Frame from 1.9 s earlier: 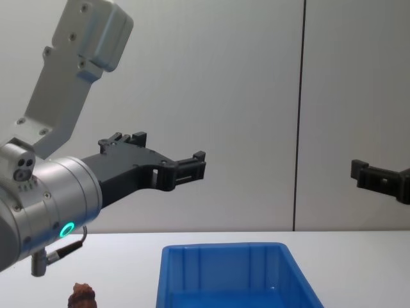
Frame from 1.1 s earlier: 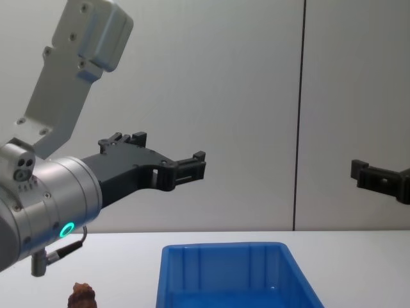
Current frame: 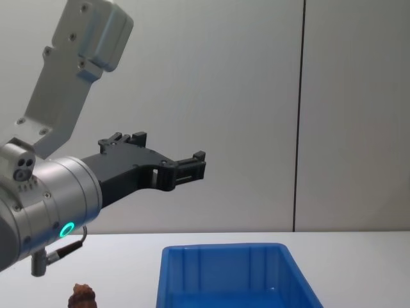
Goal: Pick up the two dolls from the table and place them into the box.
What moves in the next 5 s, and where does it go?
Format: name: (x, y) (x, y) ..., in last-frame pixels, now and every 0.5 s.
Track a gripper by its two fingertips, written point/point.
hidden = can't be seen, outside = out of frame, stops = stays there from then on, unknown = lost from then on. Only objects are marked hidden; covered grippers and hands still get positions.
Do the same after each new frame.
pink toy pig: hidden hidden hidden hidden hidden (406, 303) (402, 304) (390, 278) (373, 235) (344, 235) (305, 264)
robot's right gripper: outside outside outside outside outside outside outside outside (374, 263)/(398, 251) (310, 215)/(333, 203) (257, 225)/(278, 213)

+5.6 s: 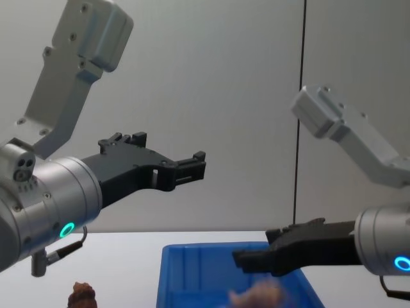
robot's right gripper: (240, 265)/(269, 247) (233, 277)/(276, 249) (279, 257)/(322, 235) (367, 306)/outside outside outside outside outside outside outside outside

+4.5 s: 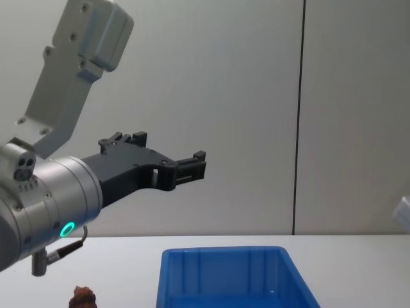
blue toy figure: hidden hidden hidden hidden (384, 303) (368, 246) (333, 199) (302, 213) (294, 244) hidden hidden
robot's right gripper: outside outside outside outside outside (362, 271)/(380, 263) (314, 209)/(328, 202) (289, 233)/(302, 227) (278, 285)/(299, 273) (267, 304)/(308, 282) (271, 252)/(315, 231)

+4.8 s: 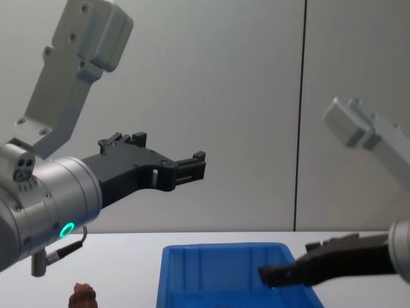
robot's left gripper: (144, 140)/(198, 159) (144, 140)/(198, 159) (144, 140)/(198, 159) (140, 140)/(195, 159) (113, 158)/(168, 176) (79, 202)/(136, 219) (47, 265)/(106, 282) outside outside outside outside
robot's right gripper: (265, 283)/(309, 260) (290, 229)/(335, 213) (347, 215)/(397, 211) (401, 210)/outside outside outside stops

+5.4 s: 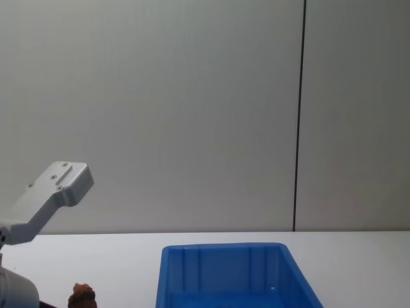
brown toy lion: (82, 300) (81, 300) (78, 300) (85, 289) (105, 245) (142, 188) (188, 177) (244, 219) (293, 301) (290, 303) (290, 303)
robot's left gripper: outside outside outside outside (92, 253)/(118, 258) (134, 192)/(158, 197) (185, 172)/(208, 176) (226, 201)/(247, 205) (229, 216)/(268, 224) (213, 190)/(257, 200) (172, 149)/(219, 160)

